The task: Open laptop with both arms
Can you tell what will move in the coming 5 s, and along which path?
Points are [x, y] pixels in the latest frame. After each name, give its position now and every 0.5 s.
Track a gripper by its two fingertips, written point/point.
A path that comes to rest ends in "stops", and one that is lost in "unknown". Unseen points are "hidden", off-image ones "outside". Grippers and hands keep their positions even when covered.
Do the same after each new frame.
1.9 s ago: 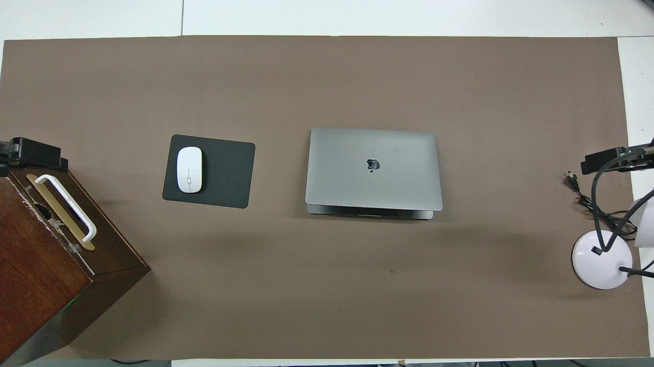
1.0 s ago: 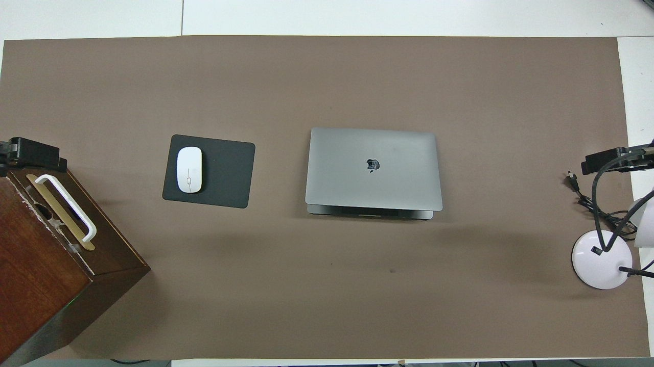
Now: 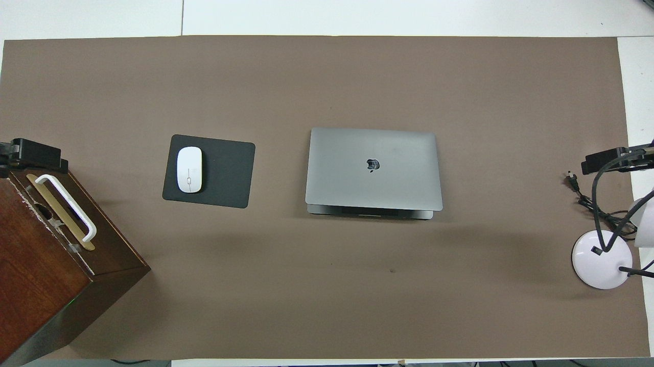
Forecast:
robot's left gripper: [61, 167]/[5, 171] [61, 168]/[6, 172] [58, 168]/[2, 173] [48, 169]/[4, 174] [29, 164]/[29, 164] [60, 144]/[59, 144] [124, 161]/[124, 161] [167, 186]/[167, 186] [216, 203]/[216, 203] [247, 201]/[247, 201] [272, 198]/[271, 198]
robot's right gripper: [641, 163]/[587, 167] [642, 159]/[588, 163] [621, 152]/[598, 154] [581, 135]/[580, 135] [552, 142]/[551, 142] [561, 144]/[526, 148] [527, 160]/[485, 160] [484, 185]/[444, 181] [440, 213]/[400, 207] [415, 233]/[376, 229] [414, 238]/[375, 239]

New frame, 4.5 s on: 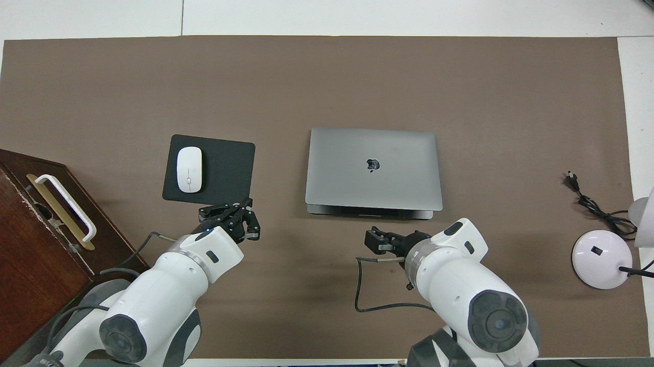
silver laptop: [374, 173] [374, 173] [374, 173] [374, 173] [374, 173] [374, 173] [374, 173] [374, 173] [374, 172] [374, 170] [376, 156]
robot's left gripper: [249, 201]/[249, 201] [273, 199]/[272, 198] [291, 214]/[291, 214] [305, 223]/[305, 223] [313, 217]/[313, 217] [318, 210]/[317, 210] stops
robot's right gripper: [414, 233]/[375, 230] [414, 238]/[375, 239] [410, 238]/[371, 239] [410, 231]/[373, 232] [417, 215]/[379, 214] [418, 206]/[381, 206] [418, 202]/[380, 202] [422, 186]/[382, 186] [426, 165]/[386, 166] [434, 132]/[393, 133] [445, 101]/[402, 102]

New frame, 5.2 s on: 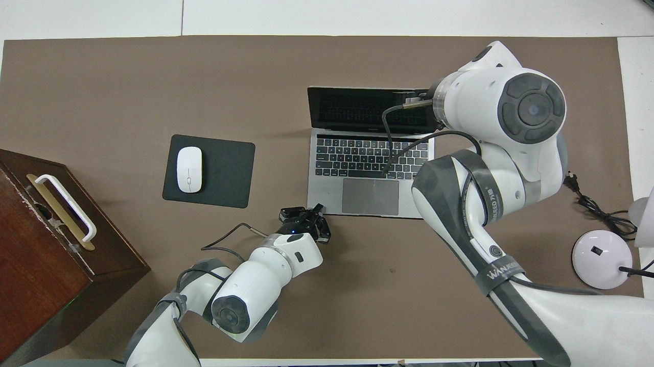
robot's left gripper: [320, 207]/[320, 206] [320, 206]/[320, 206] [320, 206]/[320, 206] [319, 202]/[319, 202] [314, 193]/[314, 193] [298, 188]/[298, 188] [251, 183]/[251, 183] [167, 180]/[167, 180] [130, 180]/[97, 176] [69, 171]/[17, 171] [32, 162]/outside
robot's right gripper: [448, 95]/[404, 97] [448, 91]/[405, 93] [447, 94]/[404, 96] [448, 103]/[405, 105] [493, 114]/[443, 119] [613, 129]/[557, 139] [621, 156]/[569, 161] [615, 154]/[562, 155] stops

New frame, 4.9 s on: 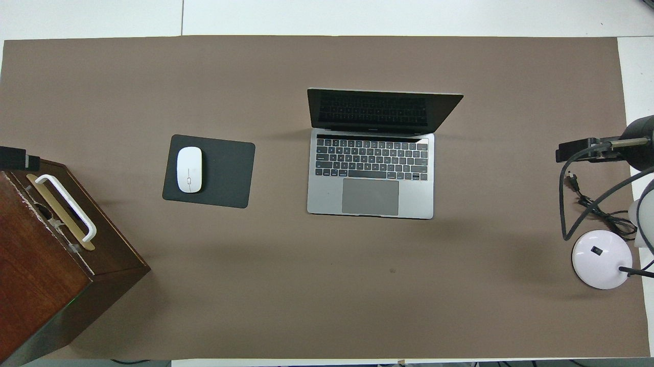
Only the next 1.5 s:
robot's left gripper: [32, 163]/outside [45, 158]/outside [59, 161]/[5, 166] [60, 161]/[7, 167]

